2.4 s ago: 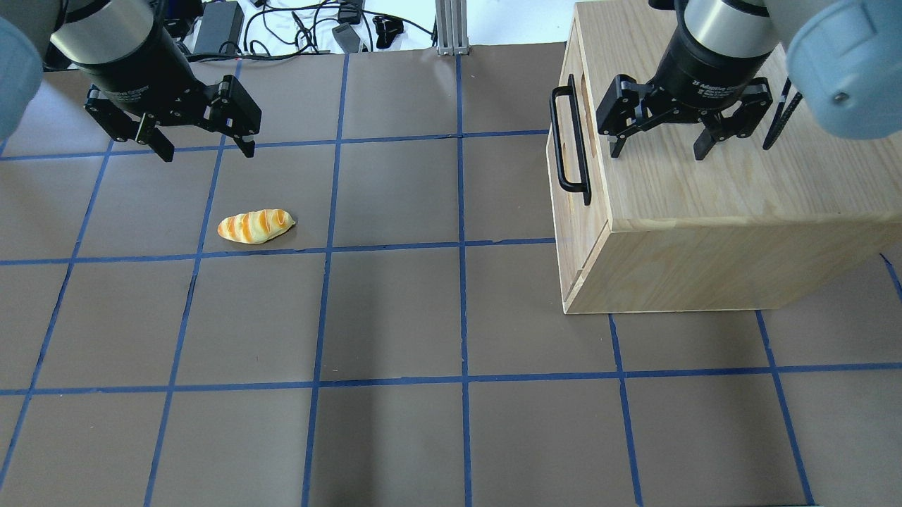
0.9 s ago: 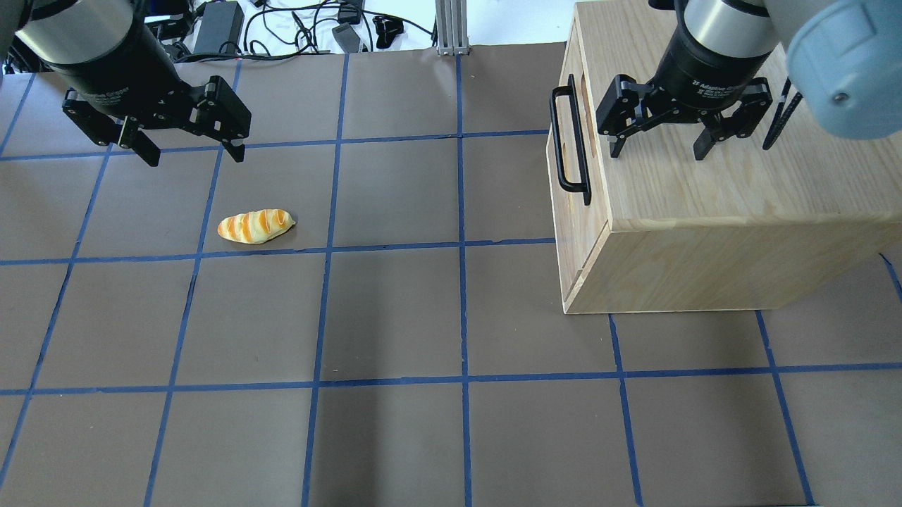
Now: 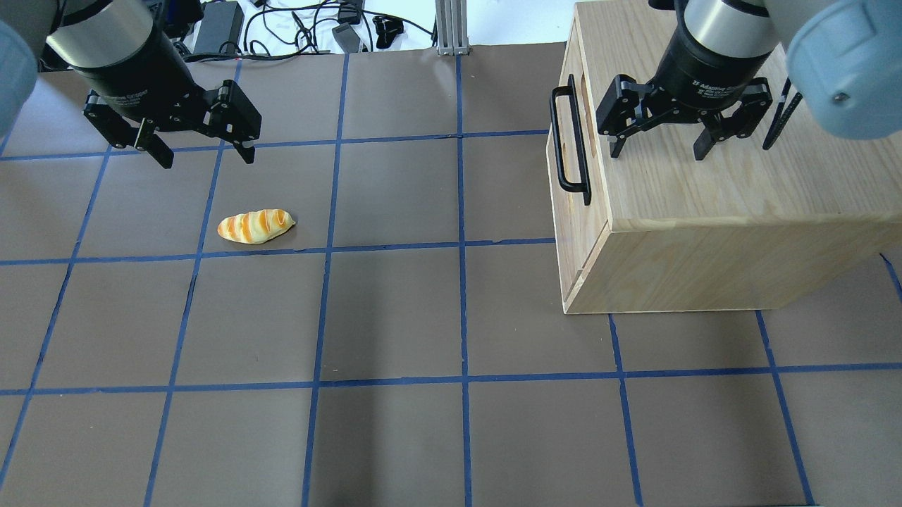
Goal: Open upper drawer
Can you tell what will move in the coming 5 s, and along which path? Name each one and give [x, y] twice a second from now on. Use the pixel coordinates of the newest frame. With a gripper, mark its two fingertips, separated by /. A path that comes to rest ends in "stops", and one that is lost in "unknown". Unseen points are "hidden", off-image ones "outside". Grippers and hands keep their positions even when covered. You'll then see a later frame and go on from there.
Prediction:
robot's left gripper: [175, 162]/[250, 157] [225, 142]/[296, 136] [304, 137]/[372, 131] [386, 144]/[450, 129] [446, 150]/[508, 128] [478, 156]/[540, 133] [491, 155]/[552, 131] [496, 157]/[556, 133] [501, 162]/[561, 139] [504, 166]/[563, 143] [509, 171]/[567, 147]

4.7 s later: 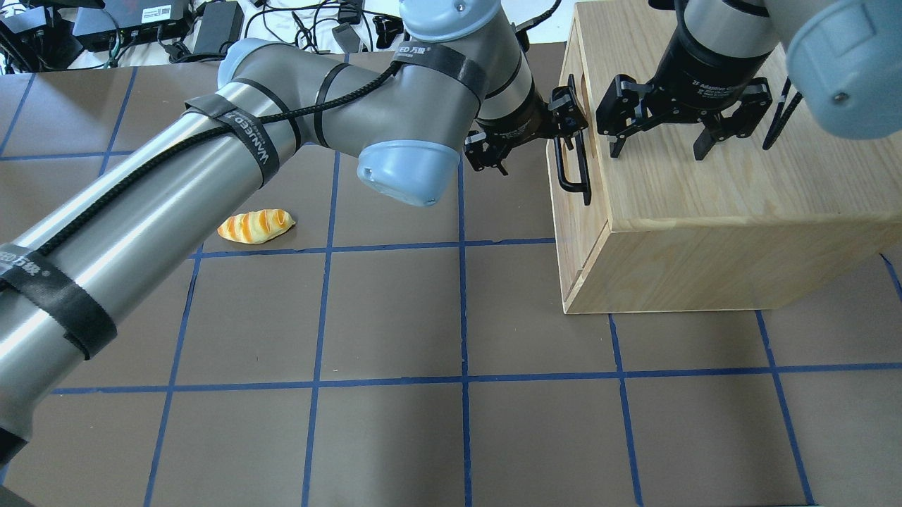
wooden drawer with black handle: [665, 145] [665, 145] [664, 145] [661, 145] [654, 145] [652, 145] [647, 145] [634, 145] [614, 146] [594, 146] [574, 146]
robot's left gripper: [507, 168]/[566, 145] [509, 171]/[568, 148] [507, 170]/[565, 149] [501, 166]/[559, 146] [494, 163]/[552, 144] [491, 155]/[550, 135] [484, 152]/[543, 135] [472, 148]/[530, 131] [452, 142]/[510, 127] [431, 136]/[489, 122] [414, 129]/[471, 116]

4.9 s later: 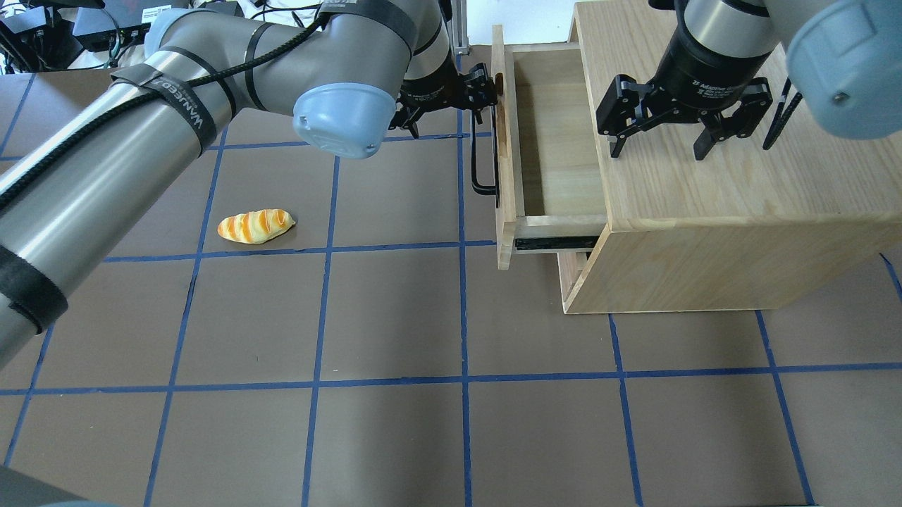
wooden drawer with black handle: [579, 146] [560, 147] [550, 148] [544, 148] stops
robot's left gripper: [418, 131]/[476, 118] [397, 123]/[455, 110] [385, 120]/[443, 108] [379, 117]/[437, 107] [369, 113]/[432, 102] [298, 92]/[368, 89] [192, 104]/[267, 101] [149, 126]/[223, 130] [158, 138]/[230, 142] [168, 144]/[241, 143] [169, 145]/[243, 144]

